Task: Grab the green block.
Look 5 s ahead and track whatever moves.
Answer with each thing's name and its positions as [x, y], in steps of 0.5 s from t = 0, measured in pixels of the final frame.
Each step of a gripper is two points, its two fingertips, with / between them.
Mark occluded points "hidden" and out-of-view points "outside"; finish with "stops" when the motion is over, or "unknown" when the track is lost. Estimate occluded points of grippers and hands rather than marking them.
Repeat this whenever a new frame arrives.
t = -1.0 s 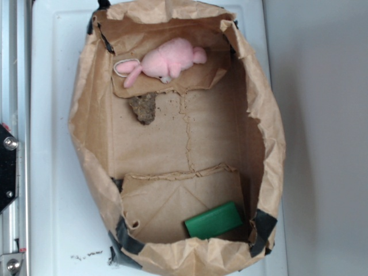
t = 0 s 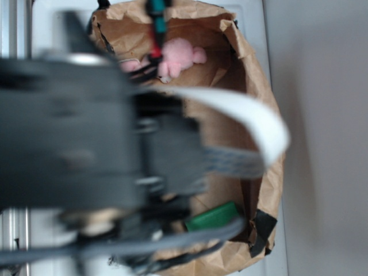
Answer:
robot's right gripper: [132, 132]/[150, 210] [206, 103]/[225, 162] [190, 120]/[210, 172] [187, 146]/[207, 200] [188, 146]/[207, 200] [195, 161]/[214, 210] [200, 177]/[218, 226] [199, 170]/[219, 221] [208, 169]/[229, 220] [212, 191]/[223, 243] [211, 203]/[208, 257]

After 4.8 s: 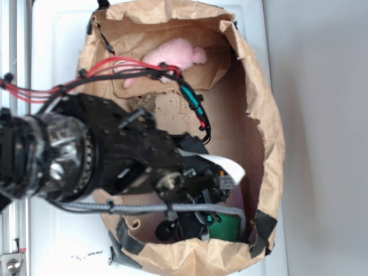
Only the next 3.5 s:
green block: [212, 225] [208, 225] [205, 226] [204, 224] [209, 217] [212, 210] hidden [198, 152]
robot's right gripper: [211, 198]/[215, 251] [208, 209]/[197, 262] [198, 211]/[187, 264] [206, 210]/[198, 261] [216, 214]/[208, 266] [221, 224]/[215, 255] [217, 204]/[218, 233] [215, 150]/[222, 179]

